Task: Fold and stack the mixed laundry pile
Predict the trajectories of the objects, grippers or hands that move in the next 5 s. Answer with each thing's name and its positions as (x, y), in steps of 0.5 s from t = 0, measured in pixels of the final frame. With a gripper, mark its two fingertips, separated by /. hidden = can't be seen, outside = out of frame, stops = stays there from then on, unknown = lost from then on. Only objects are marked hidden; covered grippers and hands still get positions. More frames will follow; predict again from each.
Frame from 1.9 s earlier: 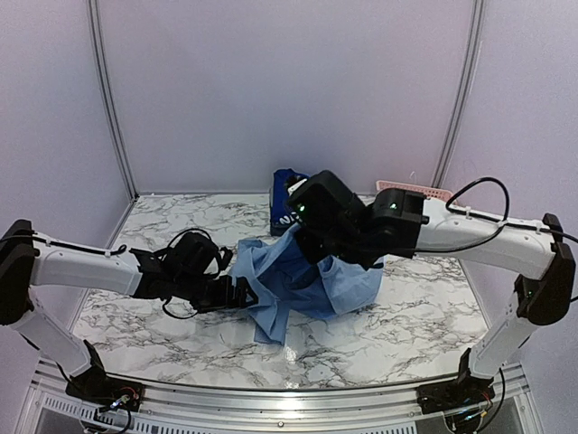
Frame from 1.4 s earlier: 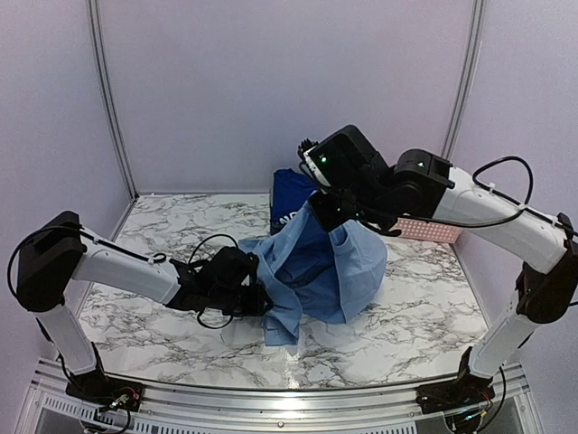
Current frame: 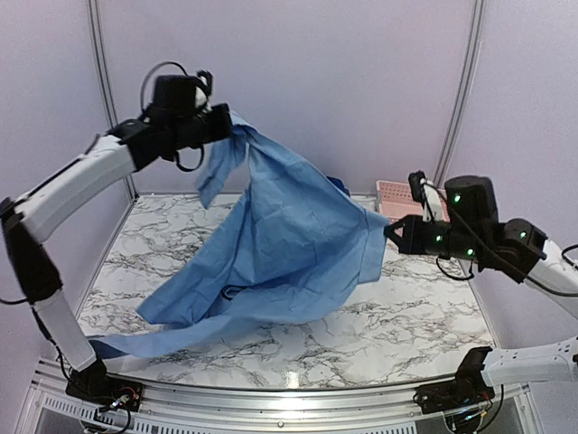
light blue long-sleeve shirt: (275, 249) (263, 281) (257, 294) (257, 294) (258, 287) (261, 260) (262, 246) (268, 257) (268, 258) (268, 264) (280, 271)
robot's left gripper: (229, 121)/(229, 120) (198, 195)/(231, 191) (171, 260)/(200, 251) (162, 276)/(191, 266) (176, 263)/(177, 262) (158, 194)/(158, 194) (160, 152)/(185, 145) (156, 255)/(188, 249) (170, 284)/(195, 279) (164, 300)/(164, 300) (185, 300)/(217, 301)
robot's right gripper: (386, 228)/(387, 228) (379, 250)/(403, 249) (356, 251)/(377, 249) (334, 242)/(351, 243) (338, 244)/(339, 244) (373, 207)/(373, 207) (372, 174)/(394, 174) (337, 255)/(355, 254) (316, 287)/(333, 283) (335, 302)/(352, 300) (345, 265)/(363, 265)

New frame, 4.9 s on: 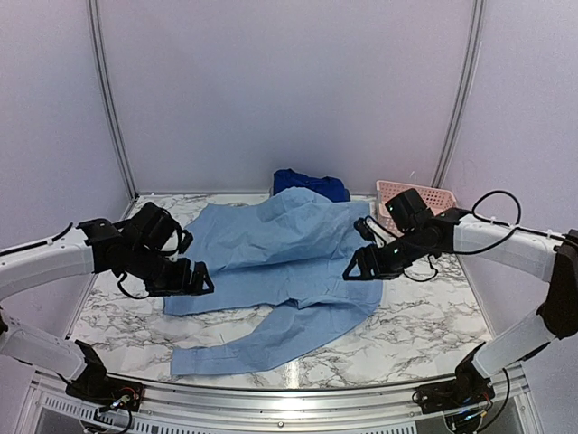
light blue long-sleeve shirt: (280, 271) (280, 271) (277, 262) (275, 257) (275, 255) (279, 255) (283, 261) (284, 273) (281, 288) (275, 295) (275, 291)
robot's left gripper: (179, 291)/(212, 290) (196, 350)/(221, 368) (259, 270)/(259, 270) (280, 236)/(280, 236) (280, 230)/(280, 230) (174, 249)/(205, 245) (152, 319)/(179, 303) (166, 316)/(167, 315) (147, 317)/(147, 317) (132, 297)/(132, 297) (138, 275)/(138, 275)
robot's right gripper: (345, 277)/(363, 276) (349, 262)/(368, 261) (349, 281)/(366, 263) (331, 281)/(352, 253) (324, 251)/(329, 242) (367, 253)/(367, 253) (369, 294)/(369, 294) (379, 313)/(379, 313) (370, 356)/(370, 356) (361, 353)/(361, 353) (355, 262)/(355, 262)

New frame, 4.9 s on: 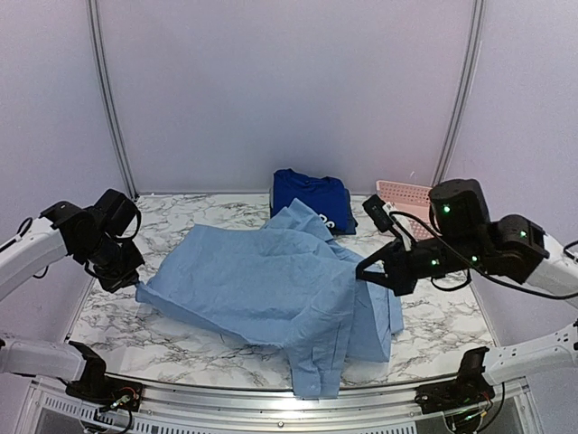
robot's left gripper: (137, 280)/(137, 280) (150, 269)/(150, 269) (168, 254)/(198, 249) (256, 331)/(275, 352) (277, 343)/(298, 357) (285, 352)/(297, 356) (275, 343)/(275, 343) (195, 297)/(195, 297) (173, 266)/(173, 266) (156, 267)/(169, 276) (180, 251)/(198, 257)
robot's right gripper: (355, 272)/(355, 272) (350, 250)/(350, 250) (340, 263)/(351, 257) (366, 286)/(382, 285) (357, 318)/(362, 319) (357, 334)/(359, 334) (361, 340)/(361, 340) (364, 339)/(364, 339) (370, 337)/(370, 337) (371, 335)/(376, 335) (347, 290)/(354, 290)

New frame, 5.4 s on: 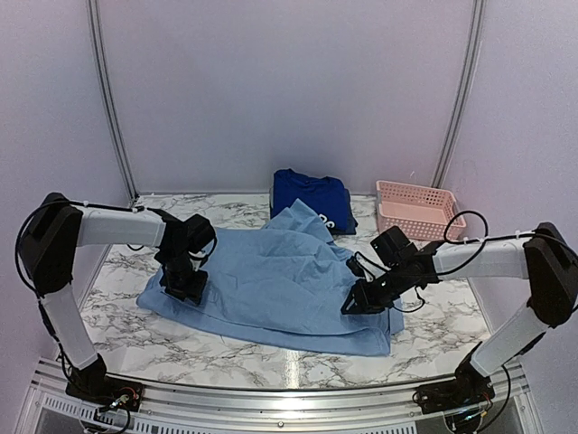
light blue long-sleeve shirt: (275, 285) (275, 299) (275, 310) (275, 310) (275, 309) (276, 304) stops
robot's left gripper: (185, 299)/(199, 302) (181, 329)/(200, 330) (237, 214)/(266, 217) (259, 233)/(278, 234) (273, 221)/(273, 221) (268, 153)/(268, 153) (279, 160)/(279, 160) (289, 172)/(292, 162) (181, 174)/(200, 152) (162, 238)/(187, 223) (156, 236)/(179, 220)
robot's right gripper: (342, 311)/(350, 312) (362, 334)/(371, 335) (343, 249)/(355, 250) (331, 261)/(345, 260) (338, 264)/(338, 264) (351, 244)/(351, 244) (346, 247)/(359, 244) (334, 247)/(349, 244) (340, 250)/(355, 247) (348, 255)/(357, 258) (349, 253)/(350, 253)

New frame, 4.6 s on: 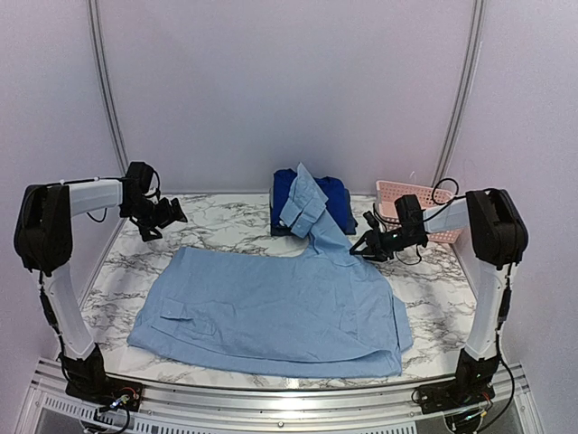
light blue long-sleeve shirt: (278, 303) (278, 303) (285, 298) (285, 297) (285, 297) (285, 293) (285, 298) (283, 308) stops
robot's left gripper: (161, 235)/(186, 220) (157, 238)/(178, 224) (164, 245)/(178, 239) (182, 242)/(194, 239) (192, 240)/(192, 240) (188, 227)/(188, 227) (176, 238)/(176, 238) (167, 267)/(167, 267) (131, 220)/(161, 217) (133, 200)/(162, 192) (138, 203)/(166, 195)
robot's right gripper: (350, 252)/(357, 256) (350, 252)/(350, 252) (360, 249)/(364, 250) (355, 242)/(362, 244) (354, 244)/(355, 244) (360, 227)/(360, 227) (363, 244)/(363, 244) (363, 285)/(364, 285) (367, 268)/(380, 269) (330, 239)/(343, 232) (319, 264)/(330, 255)

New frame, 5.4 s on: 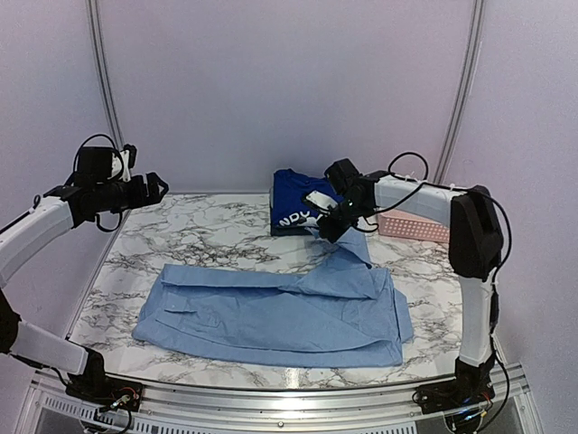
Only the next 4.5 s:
robot's left gripper: (140, 194)/(168, 187) (196, 184)/(222, 193) (255, 195)/(280, 221) (284, 237)/(286, 239) (291, 206)/(291, 206) (301, 183)/(301, 183) (300, 182)/(300, 182) (214, 147)/(247, 130) (256, 170)/(288, 207) (271, 170)/(295, 203)
robot's right gripper: (321, 236)/(321, 236) (308, 194)/(308, 194) (300, 228)/(300, 228) (307, 233)/(307, 233) (330, 206)/(339, 190) (319, 193)/(336, 172) (305, 200)/(307, 197) (328, 176)/(328, 176) (299, 193)/(299, 193) (296, 203)/(296, 203)

